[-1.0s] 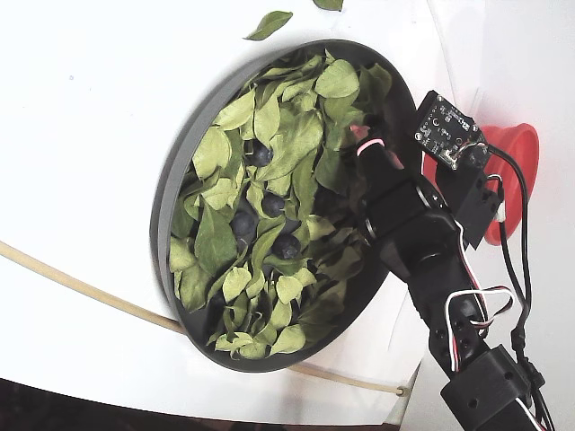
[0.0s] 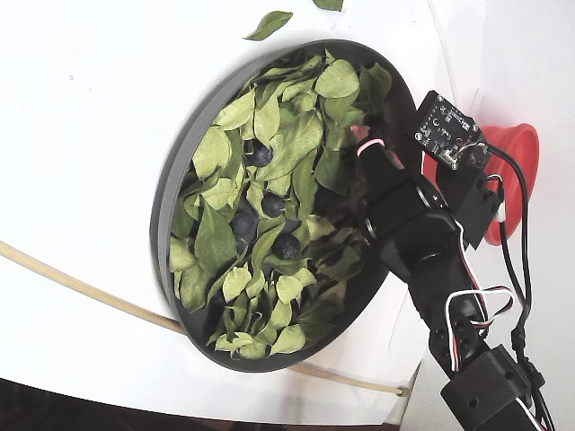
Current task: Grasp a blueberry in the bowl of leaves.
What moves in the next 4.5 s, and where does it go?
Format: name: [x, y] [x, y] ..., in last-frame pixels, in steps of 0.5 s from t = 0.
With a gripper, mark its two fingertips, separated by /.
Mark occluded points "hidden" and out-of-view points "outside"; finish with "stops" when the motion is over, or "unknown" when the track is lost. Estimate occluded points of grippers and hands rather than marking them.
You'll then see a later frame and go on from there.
black gripper with pink fingertips: [353, 128]/[359, 127] [379, 122]/[385, 121] [369, 120]/[376, 119] [364, 115]/[371, 114] [363, 114]/[369, 111] [364, 114]/[370, 111] [365, 114]/[371, 111] [368, 114]/[374, 112] [373, 114]/[379, 113] [377, 114]/[384, 114]

